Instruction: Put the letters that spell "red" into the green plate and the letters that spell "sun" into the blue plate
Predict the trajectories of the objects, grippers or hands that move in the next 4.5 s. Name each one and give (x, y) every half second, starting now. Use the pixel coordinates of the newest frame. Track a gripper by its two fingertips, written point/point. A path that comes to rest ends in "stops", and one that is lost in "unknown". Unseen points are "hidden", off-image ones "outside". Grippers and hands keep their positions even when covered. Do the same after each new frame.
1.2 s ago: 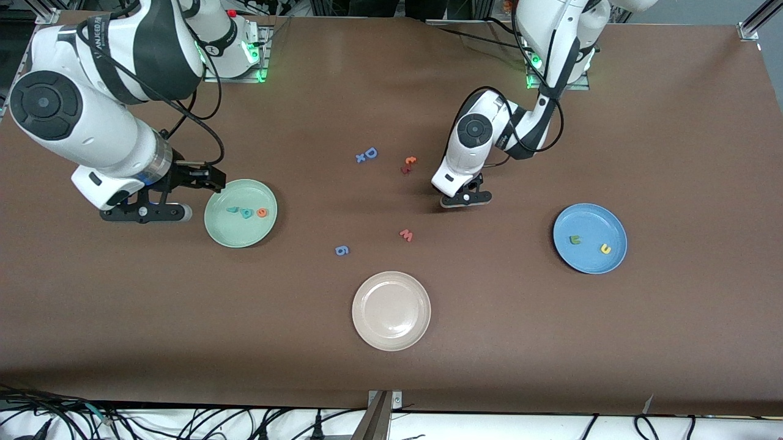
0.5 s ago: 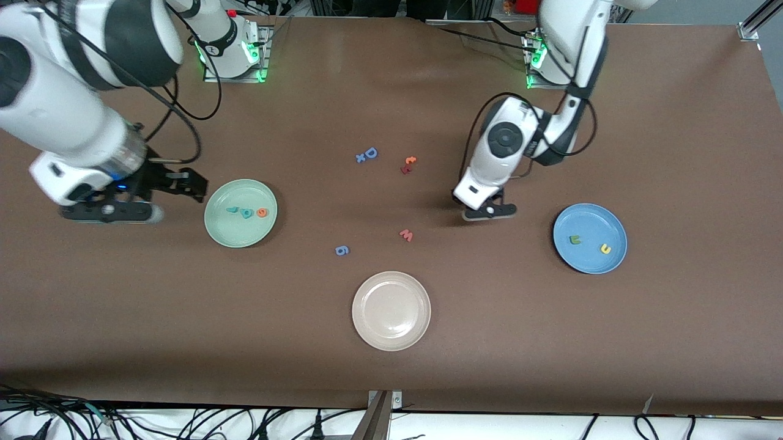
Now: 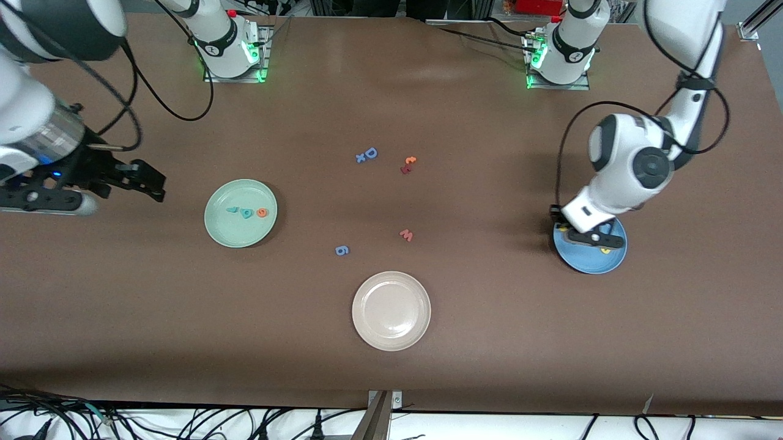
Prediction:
small yellow letter s: (562, 227) (582, 227) stops
robot's left gripper: (559, 224)/(566, 226) (578, 222)/(585, 224) (574, 225)/(593, 230) (601, 212)/(638, 225) (655, 184)/(705, 202) (671, 169)/(725, 187) (662, 149)/(713, 164) stops
robot's right gripper: (109, 193)/(159, 196) (72, 150)/(121, 155) (41, 138)/(92, 145) (40, 140)/(90, 145) (51, 138)/(101, 142) (53, 129)/(101, 133) (44, 130)/(91, 135) (42, 146)/(89, 150) (58, 148)/(106, 150) (54, 152)/(102, 155)

